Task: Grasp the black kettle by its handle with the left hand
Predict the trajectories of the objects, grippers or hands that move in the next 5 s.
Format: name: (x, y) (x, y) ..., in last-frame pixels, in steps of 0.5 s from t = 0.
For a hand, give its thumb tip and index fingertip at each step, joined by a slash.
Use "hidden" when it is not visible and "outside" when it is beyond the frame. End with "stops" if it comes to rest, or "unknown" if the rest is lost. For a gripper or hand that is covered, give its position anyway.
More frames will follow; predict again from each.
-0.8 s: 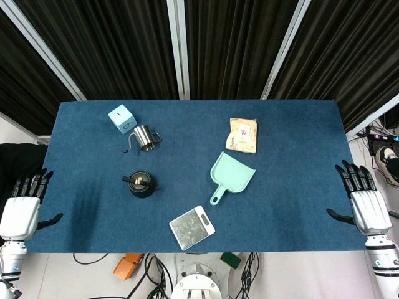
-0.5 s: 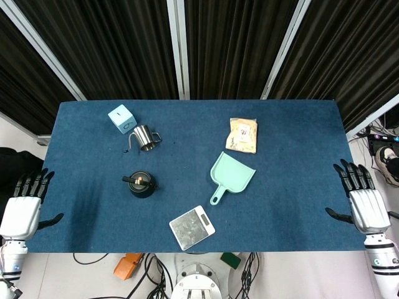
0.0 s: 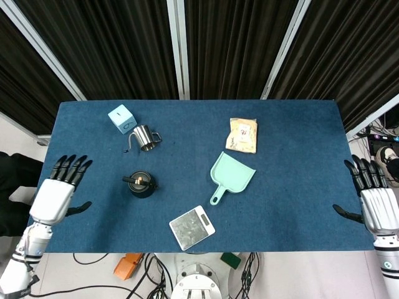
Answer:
black kettle: (142, 184) (142, 184) (142, 184) (142, 184) (142, 184) (142, 185) (143, 186) (139, 186) (129, 181) (125, 179) (121, 177)
left robot hand: (90, 203)/(92, 161) (132, 200)/(147, 168) (134, 201)/(148, 172) (136, 201)/(147, 176) (138, 202)/(143, 179) (142, 205)/(145, 183) (152, 203)/(146, 186) (160, 191)/(142, 183) (151, 177)/(133, 177) (141, 173)/(128, 176) (133, 171)/(124, 174)
right robot hand: (334, 206)/(345, 161) (337, 207)/(349, 162) (338, 208)/(349, 163) (338, 208)/(350, 163) (337, 208)/(348, 164) (337, 208)/(348, 164) (338, 208)/(349, 164) (339, 208)/(351, 164) stops

